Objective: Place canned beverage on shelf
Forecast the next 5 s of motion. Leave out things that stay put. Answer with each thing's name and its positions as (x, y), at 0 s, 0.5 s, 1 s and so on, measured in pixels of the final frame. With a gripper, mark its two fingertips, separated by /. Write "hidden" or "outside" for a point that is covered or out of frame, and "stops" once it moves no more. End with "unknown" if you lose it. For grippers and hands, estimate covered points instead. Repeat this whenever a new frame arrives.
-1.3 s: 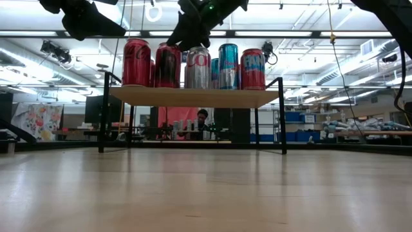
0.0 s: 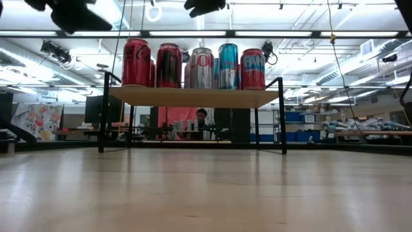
robot's left gripper: (113, 27)/outside (112, 37)/(102, 13) (120, 31)/(111, 8) (117, 31)/(107, 10) (115, 38)/(105, 20) (109, 40)/(98, 22) (106, 52)/(94, 40) (98, 47)/(68, 29) (81, 43)/(25, 17) stops
robot's right gripper: (184, 3)/(190, 13) (202, 3)/(205, 12) outside/(238, 8) (272, 1)/(269, 19) (291, 9)/(287, 28) (319, 12)/(311, 33) (328, 22)/(324, 41) (324, 35)/(321, 55) stops

